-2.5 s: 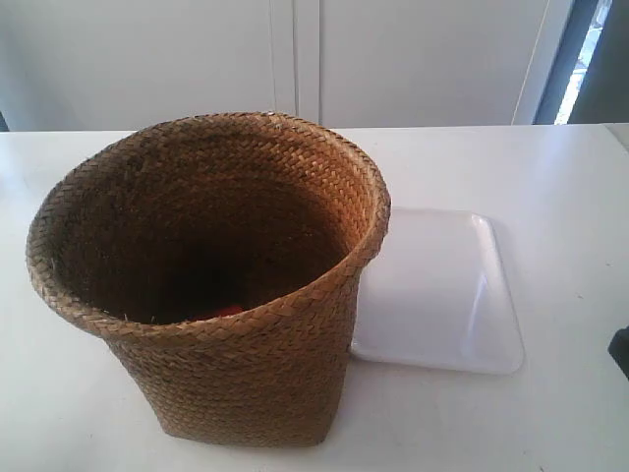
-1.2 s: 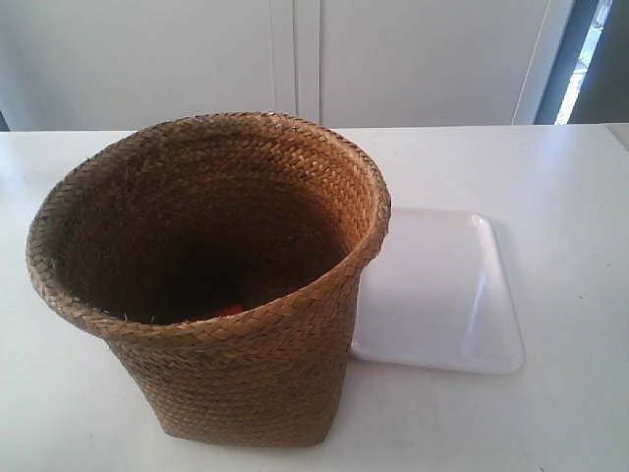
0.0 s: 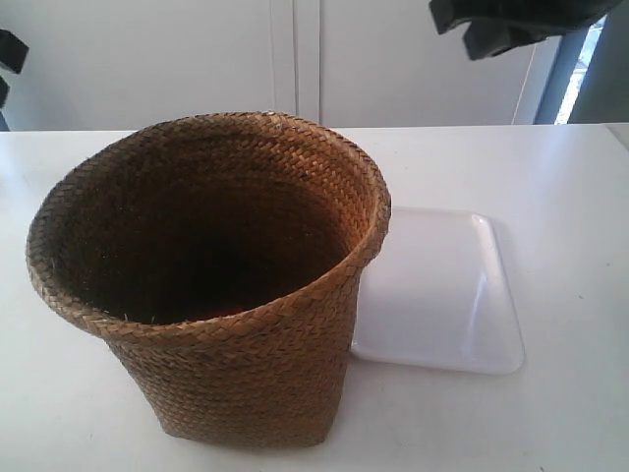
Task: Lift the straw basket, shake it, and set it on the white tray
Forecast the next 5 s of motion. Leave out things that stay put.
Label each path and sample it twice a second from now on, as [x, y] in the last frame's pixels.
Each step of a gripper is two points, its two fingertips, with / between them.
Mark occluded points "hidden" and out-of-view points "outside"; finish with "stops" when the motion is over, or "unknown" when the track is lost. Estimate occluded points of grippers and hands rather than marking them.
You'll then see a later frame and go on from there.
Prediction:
straw basket: [211, 275] [211, 275] [211, 275] [211, 275] [231, 252] [244, 210] [257, 168] [267, 177] [270, 198] [285, 162] [294, 188]
large red cylinder: hidden hidden hidden hidden hidden hidden hidden [251, 221] [258, 279] [280, 232] [289, 255]
red cylinder: hidden hidden hidden hidden hidden hidden hidden [269, 174] [255, 250] [274, 195] [269, 223]
red cylinder: [225, 321] [225, 321] [225, 321] [225, 321] [248, 313] [279, 253] [311, 193] [318, 171] [301, 240] [332, 191] [320, 210]
red cylinder: hidden hidden hidden hidden hidden hidden hidden [307, 215] [309, 286] [337, 239] [341, 257]
small red cylinder: hidden hidden hidden hidden hidden hidden hidden [350, 212] [339, 267] [370, 205] [364, 212]
robot's left gripper: [4, 97]/[17, 97] [36, 140]/[100, 128] [66, 192]/[128, 180] [108, 217]/[138, 209] [145, 189]/[158, 186] [162, 149]/[176, 150] [168, 154]/[183, 156] [183, 181]/[199, 185] [176, 154]/[193, 159] [167, 98]/[186, 104] [182, 141]/[200, 148]
robot's right gripper: [456, 57]/[475, 52] [372, 147]/[430, 143] [314, 215]/[369, 210] [327, 217]/[367, 213] [342, 194]/[351, 193] [364, 138]/[374, 136] [377, 167]/[387, 165] [362, 191]/[372, 188] [360, 165]/[370, 162] [398, 87]/[409, 84] [406, 128]/[417, 125]

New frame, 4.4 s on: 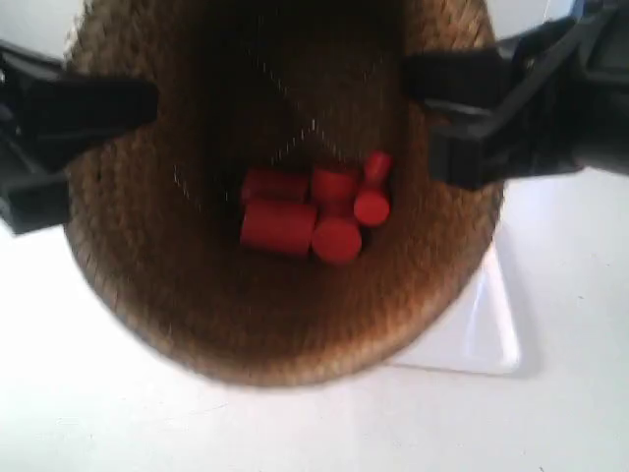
straw basket: [283, 157] [292, 183] [292, 206] [284, 216] [287, 207] [289, 174] [289, 159] [295, 199] [303, 201] [311, 203] [310, 195]
large red cylinder: [278, 227] [287, 251] [286, 271] [278, 280] [282, 275] [294, 244] [297, 233] [285, 275] [296, 287] [307, 300] [301, 290]
red cylinder: [275, 190] [270, 217] [258, 239] [250, 245] [257, 239] [260, 196] [258, 179] [259, 232] [270, 249] [281, 266] [283, 257]
red cylinder: [334, 187] [322, 206] [308, 224] [301, 234] [306, 228] [314, 190] [316, 181] [310, 228] [320, 242] [330, 256] [330, 246]
red cylinder: [336, 236] [340, 253] [337, 271] [328, 277] [332, 264] [352, 221] [364, 201] [350, 252] [357, 270] [363, 287] [362, 277]
small red cylinder: [371, 204] [365, 211] [354, 221] [342, 225] [343, 212] [348, 174] [344, 161] [334, 216] [342, 236] [351, 256] [351, 248]
robot's left gripper: [139, 67]/[158, 74] [182, 141]/[200, 147] [180, 136]/[198, 143] [128, 75]/[147, 84] [194, 139]/[212, 149] [200, 161]/[217, 172] [188, 167]/[206, 178] [162, 140]/[180, 150] [200, 163]/[216, 164] [215, 137]/[231, 137] [215, 136]/[231, 140]
robot's right gripper: [398, 63]/[410, 59] [406, 128]/[417, 125] [394, 137]/[405, 134] [388, 84]/[400, 79] [380, 141]/[391, 137] [388, 164]/[399, 160] [401, 157]/[412, 153] [416, 125]/[427, 121] [419, 166]/[430, 166] [408, 148]/[419, 147] [404, 139]/[415, 137]

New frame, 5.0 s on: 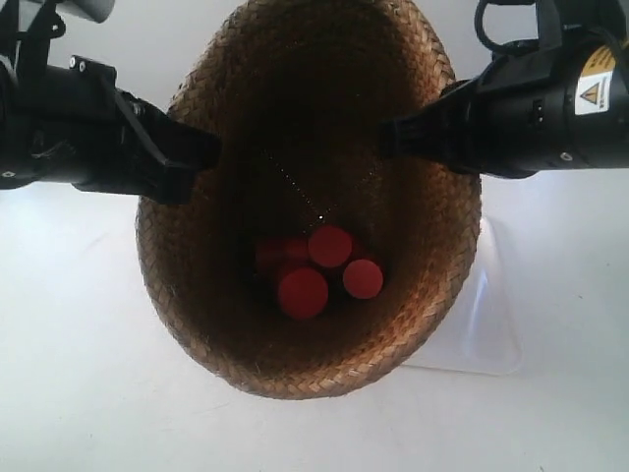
straw basket: [310, 195] [320, 197] [326, 186] [325, 156] [321, 189] [328, 213] [325, 205] [385, 169] [399, 161] [431, 167] [445, 172]
large red cylinder: [301, 290] [295, 290] [292, 279] [291, 253] [291, 260] [299, 298] [308, 297] [379, 274] [384, 272] hidden hidden
red cylinder: [283, 257] [292, 247] [296, 232] [291, 211] [282, 216] [293, 265] [305, 271] [395, 264] hidden hidden hidden
red cylinder: [330, 246] [327, 227] [327, 205] [332, 175] [315, 174] [317, 223] [328, 227] [397, 221] [398, 232] [411, 240] hidden
red cylinder: [362, 277] [341, 270] [333, 256] [342, 231] [343, 227] [356, 274] [368, 279] [438, 270] hidden hidden hidden
small red cylinder: [351, 248] [355, 249] [364, 237] [380, 206] [368, 188] [355, 239] [369, 243] [430, 238] [429, 250] [441, 257] hidden
robot's left gripper: [215, 136]/[231, 140] [211, 75]/[232, 87] [218, 133]/[236, 143] [223, 170]/[239, 176] [208, 159]/[225, 167] [203, 154]/[230, 167] [181, 141]/[248, 167] [127, 71]/[202, 96] [96, 110]/[168, 125] [91, 115]/[160, 129] [92, 115]/[160, 129]
robot's right gripper: [404, 139]/[415, 137] [406, 80]/[418, 76] [424, 110]/[435, 109] [433, 159]/[444, 157] [427, 146]/[438, 144] [440, 139]/[451, 137] [444, 123]/[455, 121] [494, 97]/[506, 98] [503, 93]/[514, 94] [554, 121]/[564, 123] [525, 130]/[534, 133]

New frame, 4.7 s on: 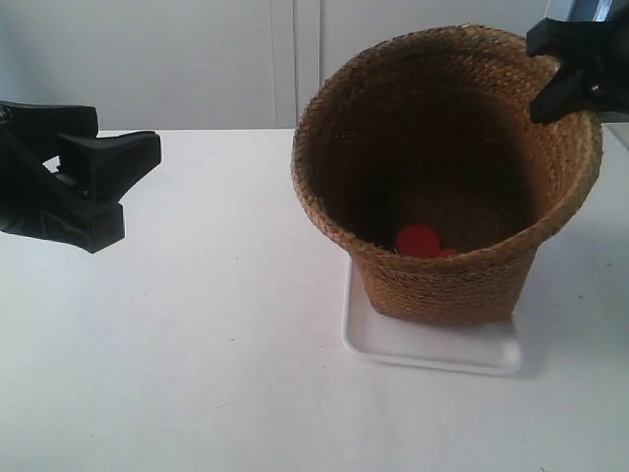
robot's left gripper: [91, 115]/[160, 129] [92, 115]/[160, 129] [92, 115]/[160, 129] [90, 113]/[160, 129] [123, 128]/[139, 132] [141, 149]/[145, 150] [73, 116]/[77, 118] [70, 115]/[74, 117] [11, 120]/[15, 122] outside outside
robot's right gripper: [531, 114]/[540, 116] [527, 134]/[535, 136] [515, 129]/[558, 138] outside/[623, 9] outside outside outside outside stops

